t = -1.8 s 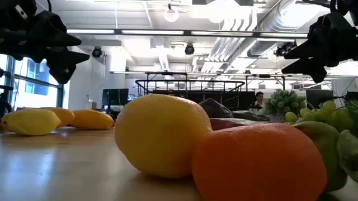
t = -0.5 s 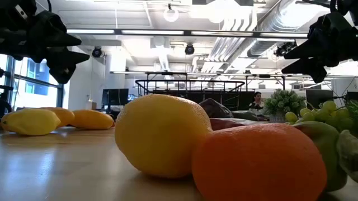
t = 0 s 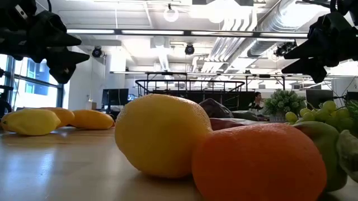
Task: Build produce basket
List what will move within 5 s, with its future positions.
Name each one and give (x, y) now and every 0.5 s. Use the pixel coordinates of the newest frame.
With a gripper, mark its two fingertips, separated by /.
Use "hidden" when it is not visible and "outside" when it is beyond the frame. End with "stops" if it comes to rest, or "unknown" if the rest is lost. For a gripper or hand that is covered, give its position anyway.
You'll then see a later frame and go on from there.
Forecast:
orange-yellow mango: (89, 119) (89, 119) (89, 119) (89, 119) (89, 119) (89, 119) (89, 119) (89, 119) (89, 119) (90, 117) (95, 104)
robot's left gripper: (89, 58)/(81, 45) (89, 58)/(81, 45) (89, 58)/(81, 45) (91, 57)/(85, 44) (94, 53)/(93, 42) (98, 66)/(101, 59) (93, 82)/(98, 78) (86, 93)/(93, 90) (83, 108)/(86, 108) (85, 118)/(89, 120) (87, 122)/(90, 124)

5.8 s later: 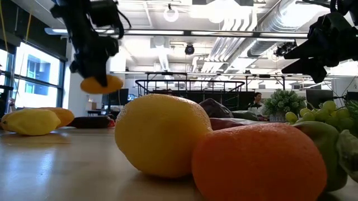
orange-yellow mango: (102, 84) (123, 75) (143, 65) (161, 63) (167, 86) hidden hidden hidden hidden hidden hidden
robot's left gripper: (100, 89)/(105, 86) (124, 59)/(129, 52) (145, 46)/(149, 43) (160, 68)/(165, 67) (162, 94)/(169, 93) (159, 98)/(169, 99) (171, 82)/(178, 81) (172, 69)/(176, 66) (171, 58)/(179, 45) (158, 47)/(172, 27) (132, 33)/(149, 6)
robot's right gripper: (283, 59)/(281, 71) (283, 59)/(281, 71) (283, 59)/(281, 71) (283, 59)/(281, 71) (283, 59)/(281, 71) (283, 59)/(281, 71) (283, 59)/(281, 71) (283, 59)/(281, 71) (283, 59)/(281, 71) (283, 59)/(281, 71) (280, 50)/(280, 67)

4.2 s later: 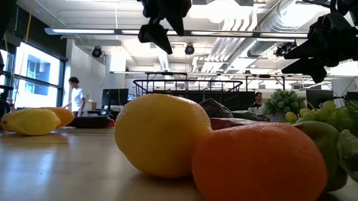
robot's left gripper: (170, 53)/(181, 37) (147, 42)/(163, 20) (120, 23)/outside outside outside outside stops
robot's right gripper: (283, 59)/(281, 71) (282, 58)/(282, 73) (279, 35)/(277, 54) (285, 8)/(279, 28) outside/(298, 7) outside/(321, 6) outside outside outside outside outside

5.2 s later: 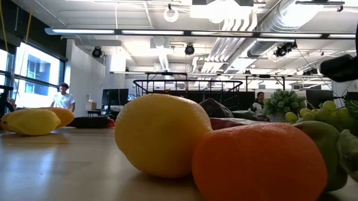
orange-yellow mango: hidden (351, 85) (252, 45) (210, 42) (195, 50) (189, 77) (185, 94) (183, 97) hidden hidden hidden
robot's left gripper: outside outside (125, 8)/outside (117, 18)/(132, 9) (118, 28)/(133, 23) (109, 44)/(121, 40) (85, 64)/(92, 65) (83, 66)/(89, 66) (88, 66)/(89, 64) (90, 50)/(89, 47) (76, 36)/(80, 30)
robot's right gripper: outside outside/(342, 91) (258, 46)/(248, 51) (214, 44)/(211, 47) (197, 50)/(199, 52) (189, 79)/(193, 81) (186, 96)/(190, 98) (186, 97)/(193, 100) (186, 94)/(194, 98) (189, 77)/(197, 82) (191, 74)/(199, 79)

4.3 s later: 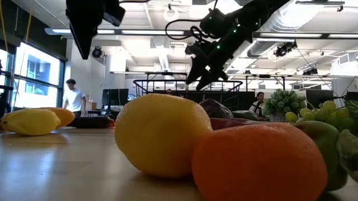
yellow lemon: (31, 122) (31, 122) (31, 122) (31, 122) (31, 122) (31, 122) (31, 122) (32, 122) (51, 106) (105, 70) (147, 52)
robot's left gripper: (86, 59)/(86, 55) (79, 40)/(83, 36) (72, 38)/(75, 29) (52, 69)/(49, 63) (47, 88)/(42, 79) (42, 103)/(38, 97) (34, 120)/(30, 120) (28, 131)/(24, 134) (43, 120)/(41, 119) (115, 75)/(118, 70) (151, 57)/(155, 53)
robot's right gripper: (187, 83)/(196, 88) (190, 75)/(198, 80) (191, 74)/(199, 79) (192, 74)/(199, 80) (192, 74)/(199, 80) (192, 74)/(199, 80) (192, 75)/(200, 80) (192, 75)/(200, 80) (195, 69)/(203, 75) (204, 59)/(212, 65) (208, 57)/(217, 63)

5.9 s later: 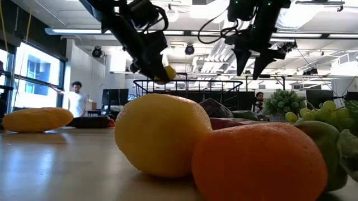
dark round fruit: hidden hidden hidden hidden hidden hidden hidden hidden (288, 91) (241, 46) (217, 35)
robot's left gripper: (163, 83)/(167, 82) (160, 87)/(165, 87) (157, 85)/(163, 85) (164, 62)/(168, 57) (166, 58)/(171, 52) (166, 58)/(171, 52) (166, 58)/(171, 52) (165, 58)/(170, 52) (153, 46)/(158, 41) (138, 51)/(141, 46) (123, 60)/(123, 55)
robot's right gripper: (239, 76)/(253, 79) (255, 79)/(269, 80) (270, 76)/(284, 76) (293, 69)/(302, 71) (309, 91)/(320, 93) (310, 109)/(325, 109) (310, 121)/(328, 120) (317, 123)/(329, 123) (280, 87)/(290, 90) (234, 36)/(241, 41) (206, 47)/(212, 51)

